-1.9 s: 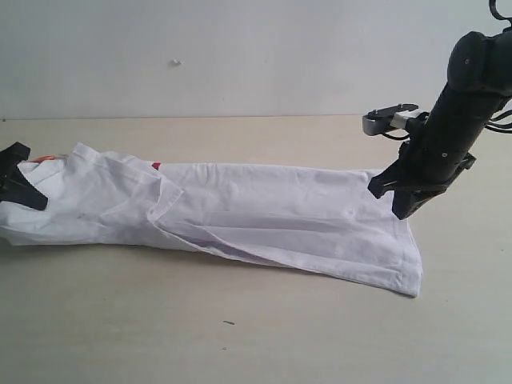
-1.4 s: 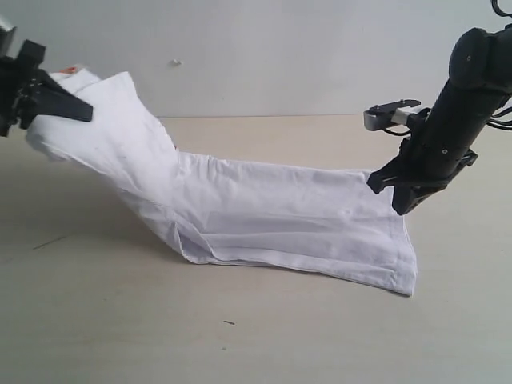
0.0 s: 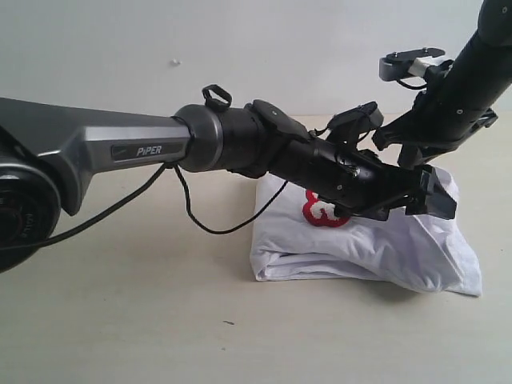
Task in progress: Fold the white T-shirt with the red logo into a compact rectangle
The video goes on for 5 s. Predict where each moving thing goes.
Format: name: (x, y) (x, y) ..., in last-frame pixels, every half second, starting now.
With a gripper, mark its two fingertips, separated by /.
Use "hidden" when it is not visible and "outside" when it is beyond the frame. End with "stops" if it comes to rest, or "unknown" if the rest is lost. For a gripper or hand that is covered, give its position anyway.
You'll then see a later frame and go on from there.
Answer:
white T-shirt with red logo: (364, 232) (364, 232) (364, 232) (370, 231) (370, 231) (364, 231) (342, 230) (338, 231) (314, 243) (290, 281) (283, 296)
robot's left gripper: (393, 212)/(456, 208) (362, 183)/(419, 189) (288, 225)/(331, 243) (275, 223)/(318, 243) (277, 204)/(314, 215) (280, 235)/(280, 236) (251, 227)/(251, 227) (261, 206)/(261, 206) (237, 242)/(238, 242) (192, 291)/(193, 291) (175, 325)/(176, 325)
robot's right gripper: (403, 168)/(403, 168) (400, 170)/(400, 170) (383, 210)/(383, 210) (451, 214)/(451, 214) (344, 221)/(345, 221) (401, 216)/(401, 216) (416, 222)/(417, 222) (390, 210)/(391, 210) (350, 227)/(350, 227) (341, 277)/(341, 277) (352, 291)/(352, 291)

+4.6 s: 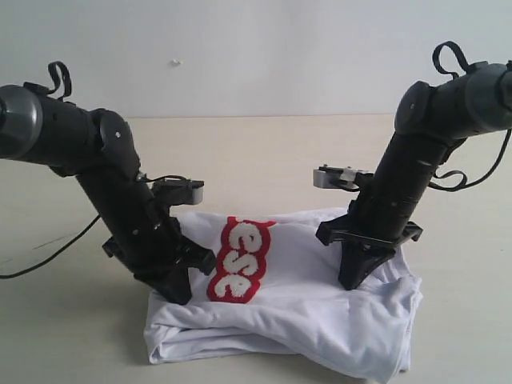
white T-shirt with red logo: (286, 292) (282, 297) (273, 290) stops
robot's left gripper: (185, 305)/(186, 305) (175, 325)/(176, 325) (175, 322)/(175, 322) (167, 296)/(183, 299) (151, 192)/(182, 199) (24, 32)/(25, 32) outside outside outside outside outside
robot's right gripper: (344, 286)/(344, 286) (352, 290)/(352, 289) (342, 273)/(342, 273) (340, 238)/(340, 238) (369, 183)/(369, 183) (459, 9)/(459, 9) outside outside outside stops

